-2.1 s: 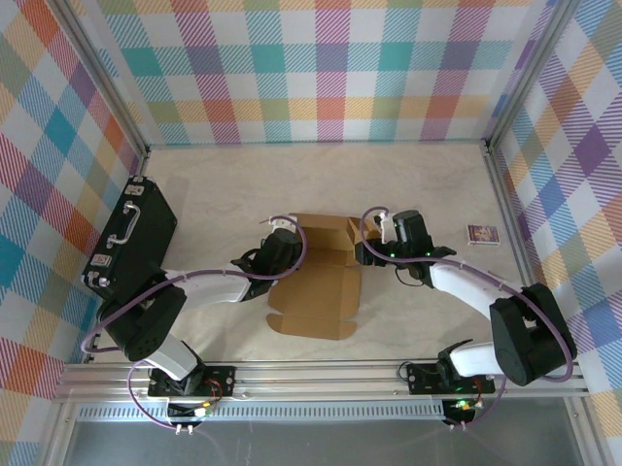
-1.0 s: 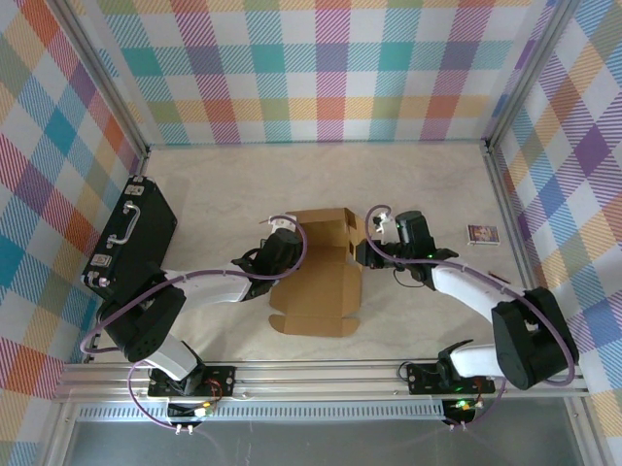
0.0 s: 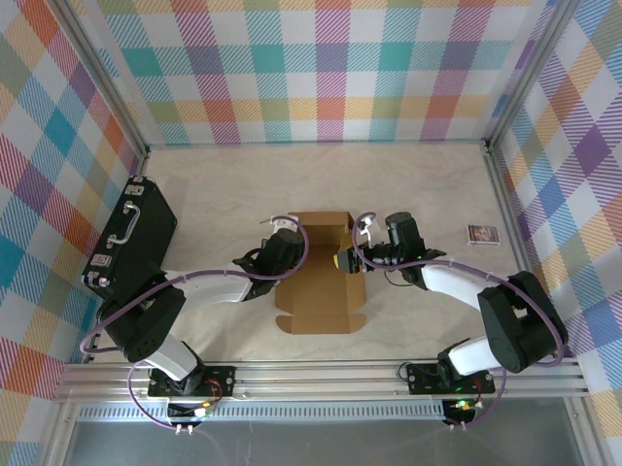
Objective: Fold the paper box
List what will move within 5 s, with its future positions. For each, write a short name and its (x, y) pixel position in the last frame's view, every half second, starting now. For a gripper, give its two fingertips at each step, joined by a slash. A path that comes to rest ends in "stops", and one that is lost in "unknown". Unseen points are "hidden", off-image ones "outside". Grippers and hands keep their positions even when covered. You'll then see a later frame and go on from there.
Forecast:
robot's right gripper: (336, 258)/(350, 252) (343, 260)/(353, 251) (345, 254)/(352, 247) (355, 243)/(363, 237) (338, 254)/(343, 246) (332, 262)/(337, 251) (325, 279)/(326, 262) (382, 241)/(396, 237) (360, 254)/(373, 247) (341, 248)/(353, 238) (336, 241)/(350, 232)

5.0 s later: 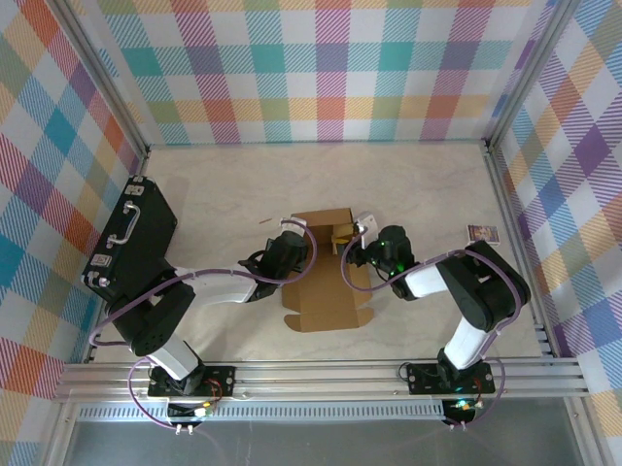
robot's left gripper: (294, 241)/(295, 241) (295, 241)/(296, 242) (296, 243)/(297, 243) (295, 243)/(296, 243) (295, 243)/(296, 243) (293, 245)/(308, 250) (289, 249)/(310, 256) (295, 240)/(310, 245) (295, 232)/(309, 236) (297, 228)/(308, 231) (300, 228)/(302, 229)
robot's right gripper: (336, 241)/(350, 232) (338, 230)/(347, 224) (338, 225)/(346, 221) (336, 228)/(347, 222) (344, 229)/(348, 227) (347, 227)/(349, 226) (349, 226)/(350, 226) stops

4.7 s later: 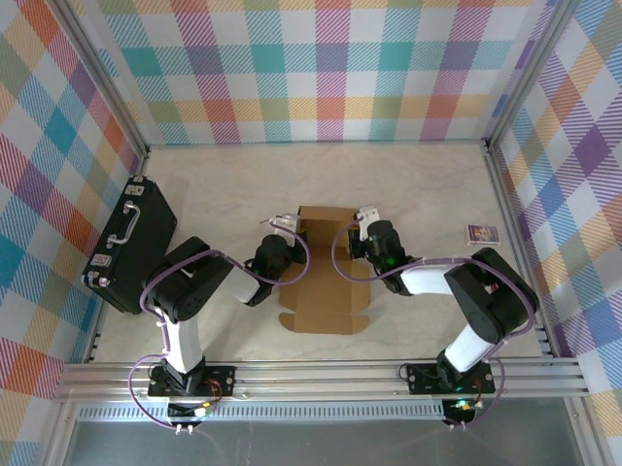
robot's left gripper: (300, 228)/(302, 229) (300, 227)/(303, 228) (301, 226)/(302, 227) (294, 226)/(305, 228) (287, 226)/(307, 230) (289, 226)/(305, 230) (298, 227)/(300, 227) (286, 225)/(306, 230) (294, 222)/(298, 223) (288, 220)/(303, 223) (281, 246)/(301, 250)

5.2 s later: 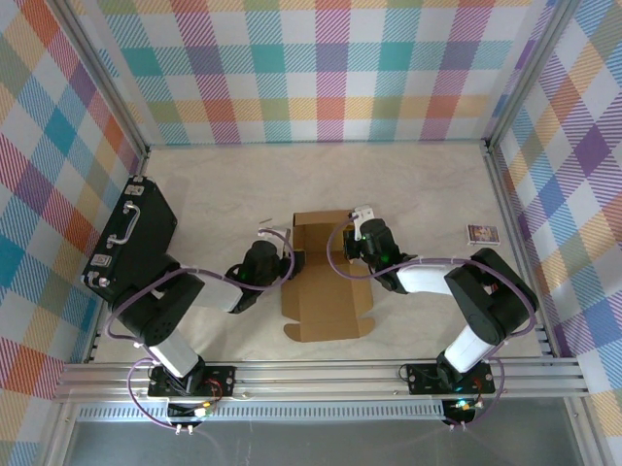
brown cardboard box: (325, 276) (321, 271) (319, 267) (320, 265) (322, 262) (323, 261) (323, 263) stops
robot's left gripper: (283, 247)/(300, 250) (295, 239)/(295, 239) stops
robot's right gripper: (347, 231)/(348, 231) (348, 231)/(350, 230) (345, 236)/(352, 234) (343, 229)/(345, 229) (340, 229)/(346, 228) (340, 230)/(347, 228) (340, 231)/(348, 229) (338, 236)/(346, 233) (339, 234)/(342, 233) (340, 233)/(341, 233) (335, 239)/(353, 233)

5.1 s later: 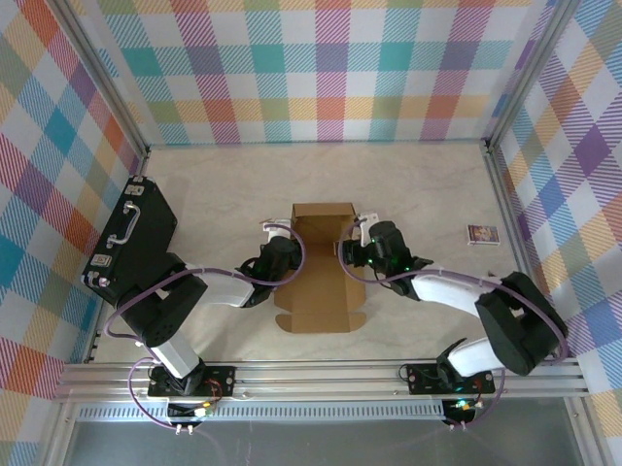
robot's right gripper: (338, 244)/(357, 238) (358, 272)/(376, 270) (351, 287)/(363, 287) (342, 283)/(348, 282) (333, 288)/(339, 287) (327, 290)/(338, 287) (321, 293)/(333, 289) (328, 280)/(342, 274) (355, 264)/(371, 260) (346, 250)/(354, 249) (350, 242)/(351, 242)

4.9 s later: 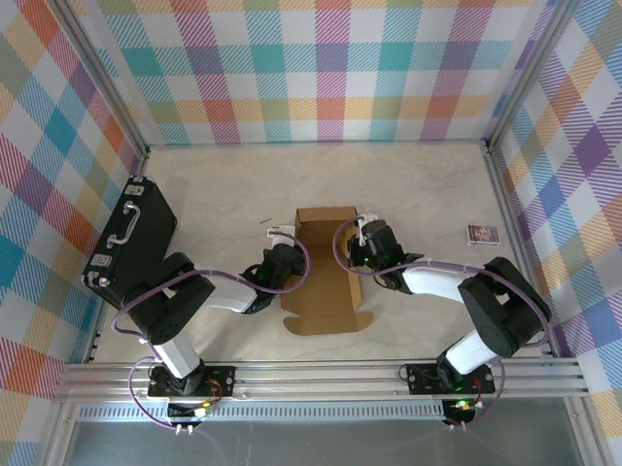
robot's left gripper: (293, 243)/(297, 244) (280, 237)/(306, 240) (267, 273)/(290, 271) (289, 281)/(297, 281) (296, 277)/(311, 279) (300, 278)/(318, 282) (294, 276)/(321, 284) (298, 278)/(317, 284) (306, 283)/(321, 288) (310, 285)/(327, 290) (310, 283)/(330, 289)

